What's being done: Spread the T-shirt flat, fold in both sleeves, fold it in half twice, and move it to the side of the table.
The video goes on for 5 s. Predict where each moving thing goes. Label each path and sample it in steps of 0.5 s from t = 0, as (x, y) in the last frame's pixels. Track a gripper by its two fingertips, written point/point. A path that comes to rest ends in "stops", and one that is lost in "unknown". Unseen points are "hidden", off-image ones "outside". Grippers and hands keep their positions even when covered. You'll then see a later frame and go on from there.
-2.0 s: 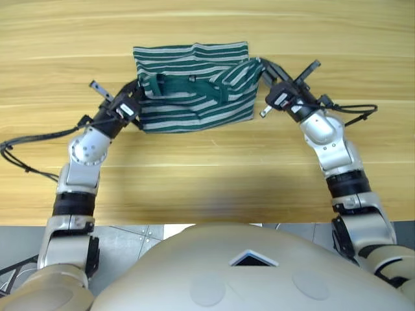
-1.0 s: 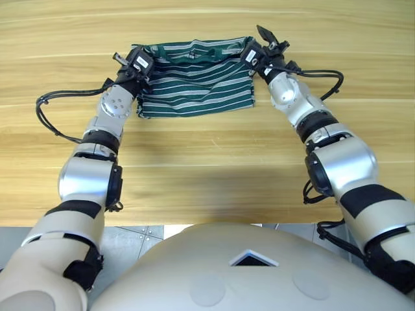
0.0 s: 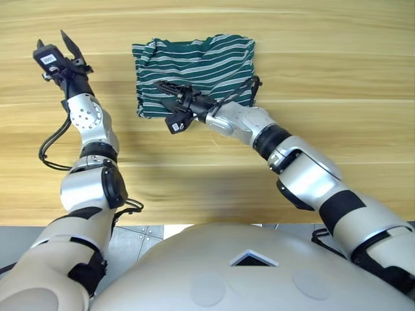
green striped T-shirt: (194, 76) (191, 79) (188, 81) (185, 84) (190, 91) (194, 99) (196, 102) (196, 98) (201, 96) (222, 102) (236, 107)
left gripper: (40, 39)/(61, 30) (48, 27)/(71, 20) (56, 15)/(80, 10) (64, 3)/(90, 0) (103, 33)/(124, 38) (141, 63)/(158, 76) (123, 70)/(142, 84) (107, 75)/(126, 86) (53, 64)/(79, 67) (64, 43)/(91, 49) (114, 23)/(137, 34)
right gripper: (160, 100)/(153, 83) (156, 103)/(150, 89) (152, 106)/(147, 95) (148, 109)/(144, 101) (171, 112)/(170, 101) (194, 116)/(196, 100) (194, 130)/(191, 114) (196, 122)/(194, 107) (183, 99)/(186, 78) (231, 127)/(229, 112) (242, 136)/(239, 123)

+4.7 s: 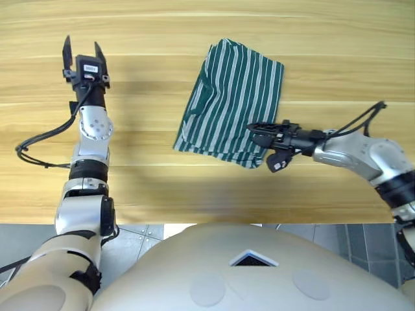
green striped T-shirt: (231, 105) (239, 109) (243, 113) (237, 120) (237, 120) (237, 120) (237, 120) (238, 119) (236, 117) stops
left gripper: (69, 35)/(95, 41) (144, 16)/(164, 29) (208, 9)/(221, 29) (221, 43)/(224, 65) (199, 39)/(207, 59) (194, 26)/(205, 49) (213, 45)/(220, 68) (214, 56)/(219, 77) (203, 60)/(210, 80) (184, 61)/(194, 79) (196, 81)/(205, 98)
right gripper: (251, 138)/(246, 126) (236, 135)/(235, 121) (222, 135)/(223, 120) (222, 124)/(224, 109) (260, 43)/(274, 20) (271, 41)/(286, 21) (268, 42)/(285, 22) (262, 73)/(274, 54) (262, 72)/(275, 54) (264, 72)/(276, 53) (260, 89)/(273, 70)

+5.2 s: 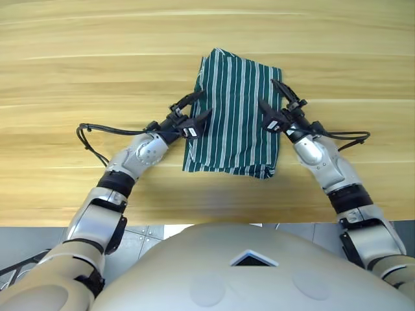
green striped T-shirt: (233, 115) (233, 113) (233, 114) (238, 119) (243, 125) (244, 127) (244, 127) (244, 127) (244, 127) (244, 126) (243, 123)
left gripper: (205, 91)/(213, 108) (203, 82)/(209, 100) (197, 93)/(206, 110) (168, 71)/(183, 86) (140, 48)/(160, 62) (147, 85)/(162, 103) (187, 150)/(186, 168) (207, 152)/(203, 170) (215, 159)/(211, 173) (221, 168)/(217, 176) (217, 160)/(215, 163)
right gripper: (258, 98)/(271, 79) (252, 112)/(260, 95) (254, 113)/(261, 95) (242, 127)/(244, 112) (230, 141)/(227, 129) (269, 98)/(283, 77) (297, 130)/(304, 113) (304, 144)/(309, 127) (307, 143)/(312, 126) (307, 142)/(311, 126) (296, 152)/(300, 135)

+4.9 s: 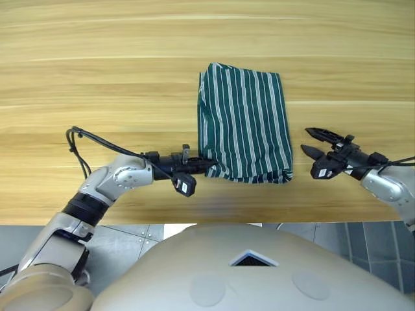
green striped T-shirt: (243, 124) (240, 119) (240, 118) (237, 120) (230, 129) (230, 118) (231, 107) (230, 100) (227, 96) (226, 93) (226, 93)
left gripper: (219, 162)/(217, 165) (209, 152)/(208, 154) (209, 149)/(207, 151) (205, 155)/(204, 157) (197, 174)/(196, 176) (193, 139)/(193, 141) (190, 104)/(191, 107) (173, 75)/(180, 80) (148, 51)/(164, 60) (95, 31)/(121, 37) (90, 56)/(114, 53)
right gripper: (301, 145)/(305, 128) (276, 178)/(279, 162) (276, 173)/(277, 164) (276, 169)/(276, 165) (278, 168)/(278, 165) (277, 132)/(277, 128) (275, 95)/(277, 92) (272, 67)/(278, 59) (266, 46)/(281, 29) (267, 6)/(299, 0) (205, 71)/(224, 45)

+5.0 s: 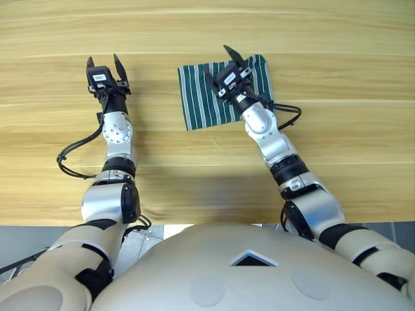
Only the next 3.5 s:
green striped T-shirt: (226, 93) (226, 89) (306, 90) (386, 91) stops
left gripper: (90, 56)/(114, 53) (94, 58)/(118, 54) (75, 71)/(97, 64) (55, 84)/(76, 73) (166, 52)/(189, 55) (145, 61)/(176, 61) (147, 62)/(179, 61) (148, 63)/(182, 62)
right gripper: (205, 71)/(224, 45) (224, 69)/(245, 57) (320, 88)/(330, 77) (414, 107)/(414, 97) (231, 62)/(254, 52) (230, 63)/(257, 58) (229, 66)/(254, 62) (228, 69)/(252, 64)

